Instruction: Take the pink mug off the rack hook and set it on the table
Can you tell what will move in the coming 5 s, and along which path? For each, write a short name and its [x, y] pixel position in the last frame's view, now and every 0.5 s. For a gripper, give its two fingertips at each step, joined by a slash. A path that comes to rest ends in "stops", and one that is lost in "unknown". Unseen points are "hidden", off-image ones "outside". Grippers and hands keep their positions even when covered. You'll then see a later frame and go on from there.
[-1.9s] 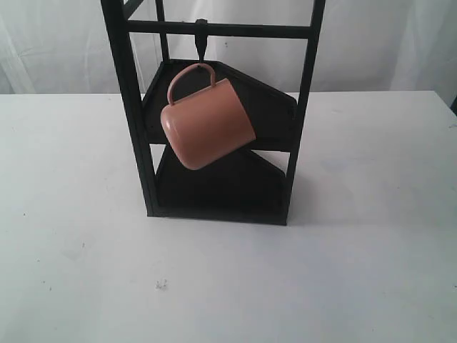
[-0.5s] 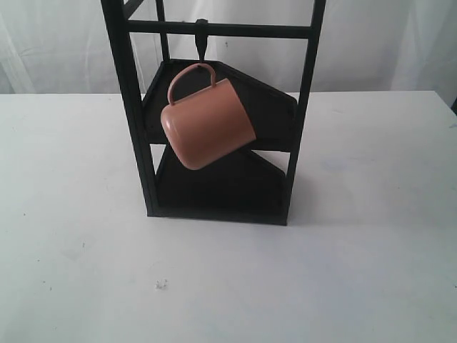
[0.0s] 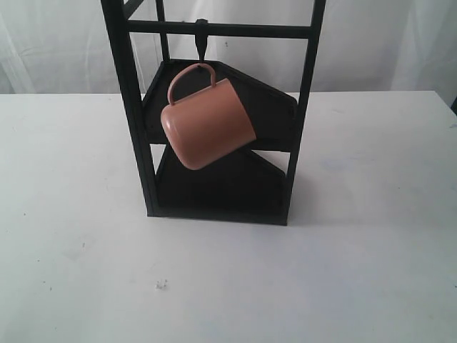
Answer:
pink mug: [207, 121] [207, 121] [207, 121] [207, 121] [207, 121] [204, 121] [194, 122] stops
robot's right gripper: outside [396, 255]/[397, 255] [289, 198]/[289, 198] [264, 132]/[268, 125] [237, 139]/[258, 109] [226, 155]/[245, 127] [210, 175]/[229, 146] [203, 174]/[221, 146] [192, 165]/[210, 139] [193, 161]/[206, 141] [194, 159]/[206, 141]

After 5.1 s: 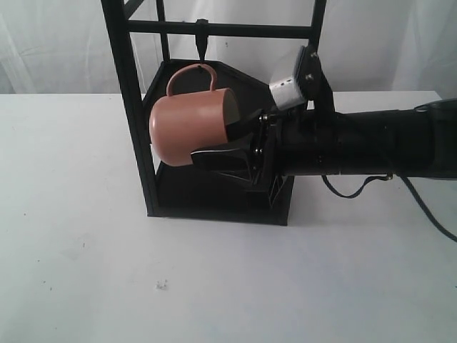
pink mug: [193, 123] [193, 123] [191, 124] [192, 110] [168, 102] [215, 152] [262, 201] [278, 223] [258, 249] [238, 243] [233, 236]
robot's right gripper: [194, 159]/[206, 141] [198, 151]/[202, 145] [196, 146]/[198, 143] [197, 132]/[199, 129] [181, 125]/[183, 122] [138, 251]/[139, 245] [270, 237]/[272, 233] [276, 263]/[279, 260] [200, 208]/[204, 207] [219, 247]/[223, 245] [205, 243]/[208, 241]

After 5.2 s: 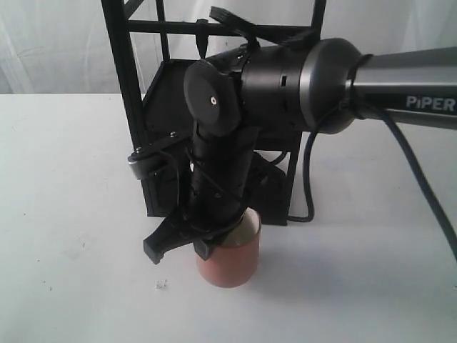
pink mug: [228, 246] [225, 261] [227, 252] [230, 245] [226, 251] stops
robot's right gripper: [203, 255]/[206, 253] [198, 275]/[202, 273] [211, 262]/[214, 259] [201, 261]/[204, 259] [198, 264]/[201, 262] [199, 273]/[214, 261] [220, 225]/[236, 212] [313, 231]/[323, 213] [404, 239]/[414, 224] outside outside

